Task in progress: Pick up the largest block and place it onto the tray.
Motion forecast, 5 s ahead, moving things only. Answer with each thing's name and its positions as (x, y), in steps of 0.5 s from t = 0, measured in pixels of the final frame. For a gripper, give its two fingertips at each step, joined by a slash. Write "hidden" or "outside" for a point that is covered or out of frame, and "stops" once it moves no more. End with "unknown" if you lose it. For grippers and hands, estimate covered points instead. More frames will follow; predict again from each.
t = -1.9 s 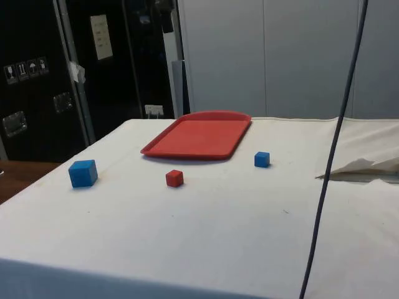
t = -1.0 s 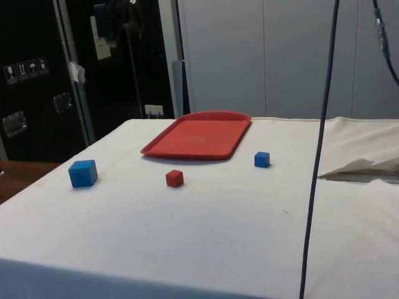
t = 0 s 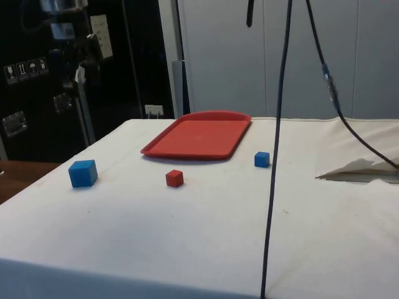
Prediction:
robot gripper: (72, 95)/(95, 85) (71, 100)/(94, 89) (67, 116)/(88, 103) (65, 131)/(83, 117) (67, 145)/(82, 129) (68, 155)/(81, 139) (72, 166)/(84, 149) (77, 172)/(87, 155) (79, 175)/(90, 159) (81, 178)/(90, 163) (81, 180)/(88, 166)

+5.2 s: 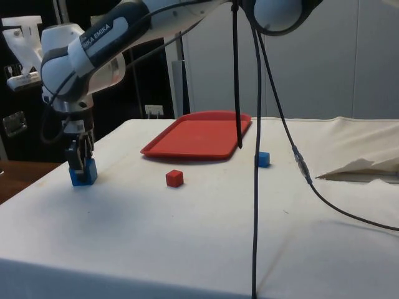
large blue block: (83, 172) (79, 158) (75, 144) (83, 132) (94, 121) (106, 116) (120, 112) (136, 111) (151, 109) (166, 111) (181, 117)
robot gripper: (82, 181)/(87, 168) (77, 166)/(83, 153) (73, 151)/(79, 139) (81, 138)/(87, 127) (92, 126)/(97, 116) (105, 121)/(110, 112) (120, 117)/(123, 108) (136, 116)/(138, 107) (151, 115)/(153, 106) (167, 116)/(168, 108) (183, 122)/(182, 113)

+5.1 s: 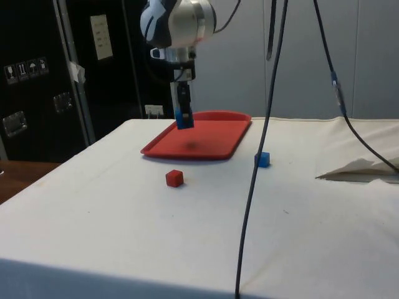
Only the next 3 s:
large blue block: (184, 118) (191, 127) (192, 133) stops
robot gripper: (186, 123)/(185, 115) (195, 132)/(192, 123) (194, 135)/(192, 122) (194, 135)/(192, 122) (182, 123)/(182, 112) (168, 109)/(170, 99) (152, 98)/(155, 89)

